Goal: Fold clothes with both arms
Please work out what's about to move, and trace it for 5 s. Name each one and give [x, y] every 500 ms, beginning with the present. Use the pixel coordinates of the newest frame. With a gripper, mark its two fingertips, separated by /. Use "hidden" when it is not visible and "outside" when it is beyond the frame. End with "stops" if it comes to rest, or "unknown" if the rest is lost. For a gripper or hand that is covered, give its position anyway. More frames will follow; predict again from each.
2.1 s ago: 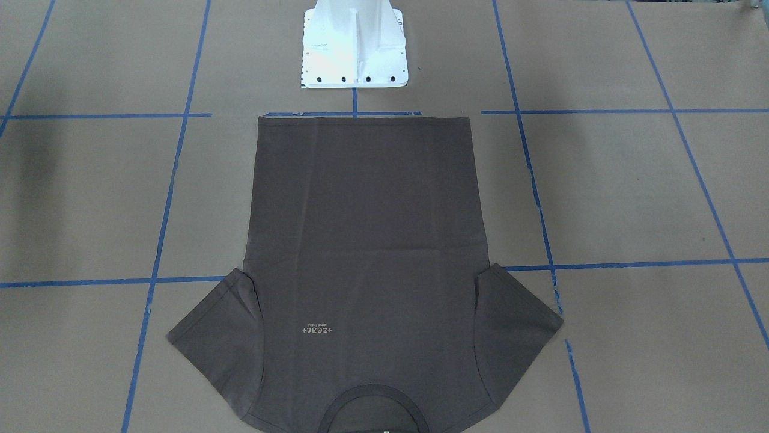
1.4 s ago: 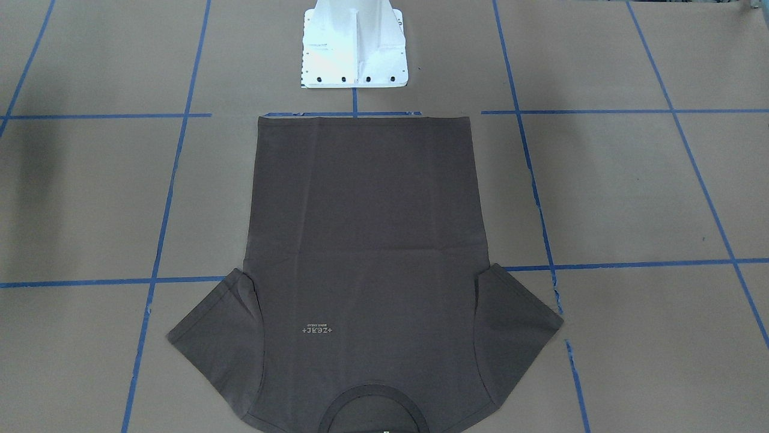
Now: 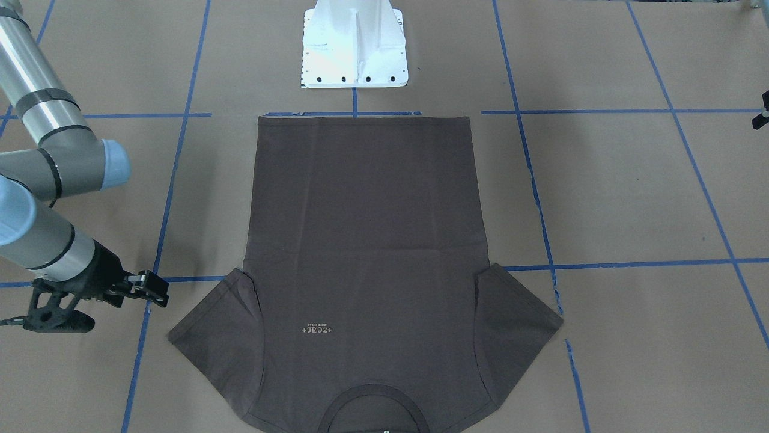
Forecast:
robot's left gripper: outside/[754, 126] outside/[754, 125] outside/[754, 125] outside/[754, 125] outside/[753, 125] outside/[753, 124] outside/[753, 124] [757, 162]/[710, 150] [609, 221]/[565, 221] [577, 295]/[541, 300] [575, 320]/[545, 324]
robot's right gripper: [175, 313]/[135, 313] [192, 334]/[160, 332] [190, 338]/[161, 336] [180, 338]/[175, 338] [209, 330]/[208, 330] [275, 331]/[274, 331] [295, 342]/[293, 341] [305, 323]/[274, 319] [267, 269]/[225, 268] [215, 229]/[175, 230] [211, 223]/[171, 224]

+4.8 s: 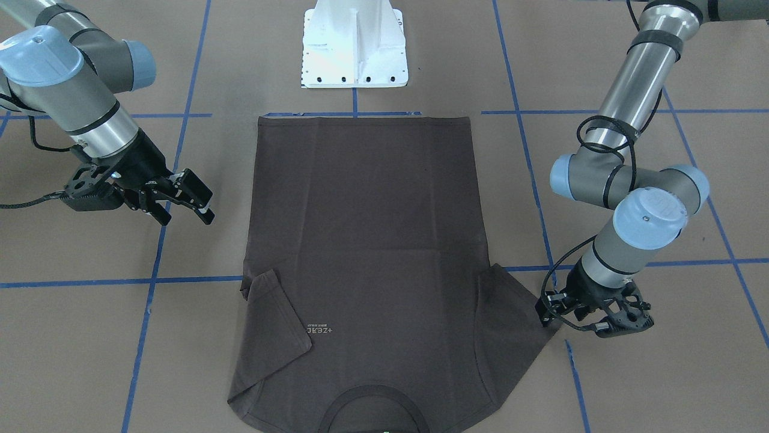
robot's left gripper: [577, 316]/[543, 321] [572, 322]/[545, 326] [564, 325]/[548, 328] [550, 329]/[549, 329] [511, 332]/[510, 332] [459, 331]/[459, 331] [458, 344]/[457, 344] [453, 316]/[438, 319] [465, 241]/[438, 240] [483, 206]/[456, 204] [483, 204]/[456, 202]
robot's right gripper: [211, 223]/[171, 224] [212, 223]/[172, 225] [213, 223]/[173, 224] [214, 222]/[174, 224] [214, 222]/[174, 224] [214, 223]/[173, 224] [213, 226]/[173, 227] [226, 219]/[188, 218] [286, 166]/[252, 159] [282, 135]/[254, 125] [276, 126]/[255, 116]

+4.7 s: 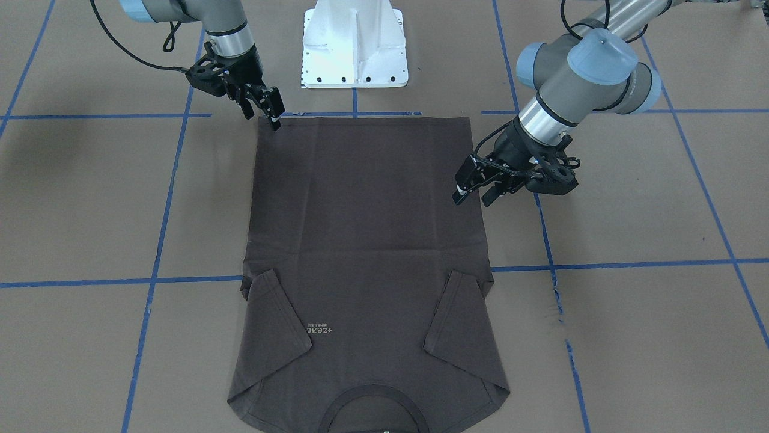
robot's left gripper: [483, 205]/[456, 203] [483, 205]/[456, 203] [484, 205]/[457, 204] [488, 203]/[460, 201] [491, 158]/[464, 159] [475, 124]/[451, 131] [471, 114]/[450, 122] [471, 116]/[453, 123] [467, 119]/[458, 123] [461, 117]/[460, 118] [450, 90]/[449, 90]
robot's right gripper: [278, 131]/[252, 121] [276, 126]/[255, 115] [272, 127]/[254, 118] [266, 123]/[265, 123] [268, 116]/[268, 116] [267, 116]/[267, 115] [267, 115]/[266, 115] [267, 115]/[266, 115] [267, 115]/[266, 115] [267, 115]/[266, 115] [259, 94]/[259, 94]

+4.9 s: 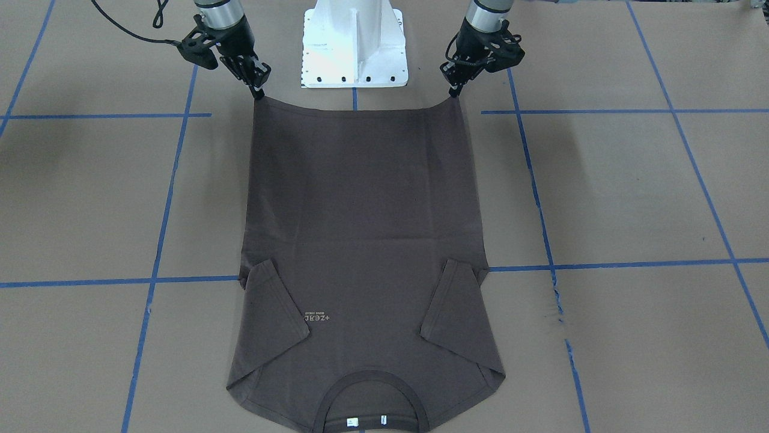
dark brown T-shirt: [365, 271] [364, 267] [363, 264] [364, 273] [366, 286] [367, 290] stops
robot's left gripper: [452, 97]/[452, 97] [443, 54]/[442, 54] [444, 104]/[443, 104] [468, 197]/[467, 197] [494, 267]/[494, 268] [508, 300]/[507, 300] [506, 305]/[506, 305] [504, 305]/[501, 306] [503, 283]/[486, 287] [500, 271]/[483, 275] [497, 268]/[480, 271]
robot's right gripper: [261, 100]/[260, 100] [249, 72]/[248, 72] [247, 114]/[247, 114] [248, 210]/[247, 209] [241, 297]/[241, 297] [245, 335]/[244, 334] [236, 344]/[235, 344] [244, 344]/[238, 340] [249, 297]/[232, 287] [259, 239]/[237, 225] [258, 224]/[236, 211]

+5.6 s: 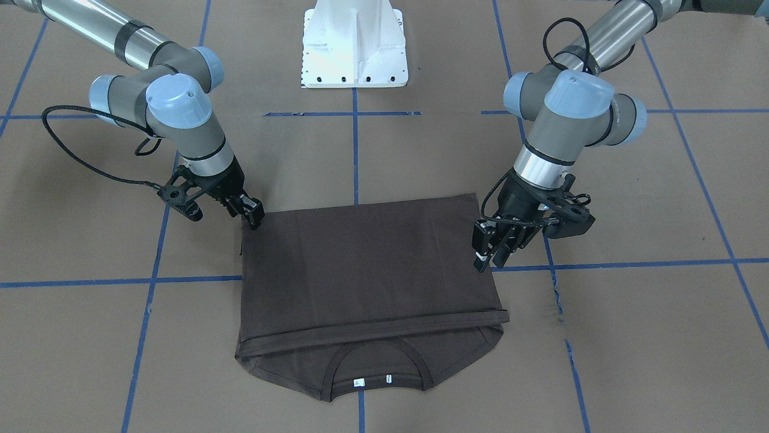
dark brown T-shirt: [369, 292] [369, 292] [344, 243] [317, 189] [302, 159] [302, 159] [302, 159] [302, 159] [302, 159] [311, 164] [347, 186]
robot's left gripper: [496, 267]/[479, 270] [497, 267]/[479, 270] [494, 252]/[476, 254] [487, 221]/[466, 220] [472, 202]/[452, 204] [446, 175]/[427, 181] [432, 159]/[414, 166] [432, 156]/[415, 163] [428, 156]/[418, 160] [429, 154]/[429, 155] [461, 196]/[460, 196]
robot's right gripper: [257, 229]/[237, 217] [249, 223]/[248, 222] [247, 139]/[246, 139] [262, 45]/[261, 45] [267, 60]/[245, 57] [246, 114]/[216, 106] [242, 161]/[214, 149] [243, 163]/[214, 152] [244, 163]/[215, 152] [245, 164]/[216, 152] [262, 161]/[233, 151]

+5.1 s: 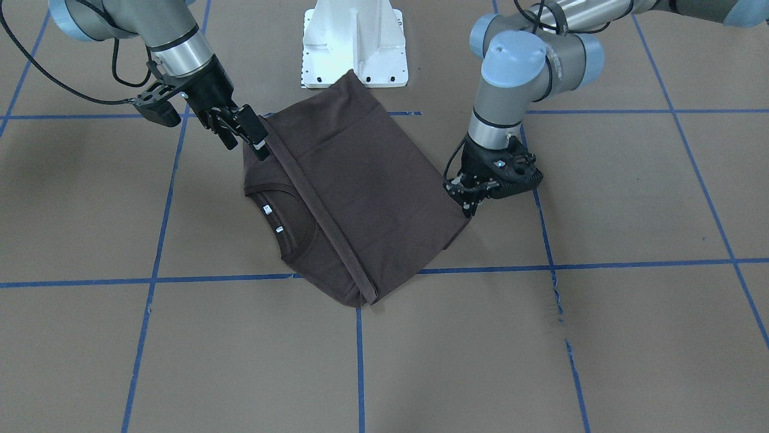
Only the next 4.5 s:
dark brown T-shirt: [352, 189] [374, 241] [377, 247] stops
robot's left gripper: [466, 209]/[465, 210] [463, 318]/[461, 318] [468, 294]/[446, 299] [484, 244]/[463, 245] [491, 242]/[471, 245] [494, 243]/[474, 245] stops
robot's right gripper: [265, 160]/[235, 151] [274, 158]/[244, 149] [295, 176]/[265, 168] [333, 170]/[295, 165] [351, 159]/[312, 158] [348, 147]/[310, 148] [328, 148]/[291, 151] [295, 144]/[256, 150] [326, 148]/[291, 142] [335, 154]/[316, 146]

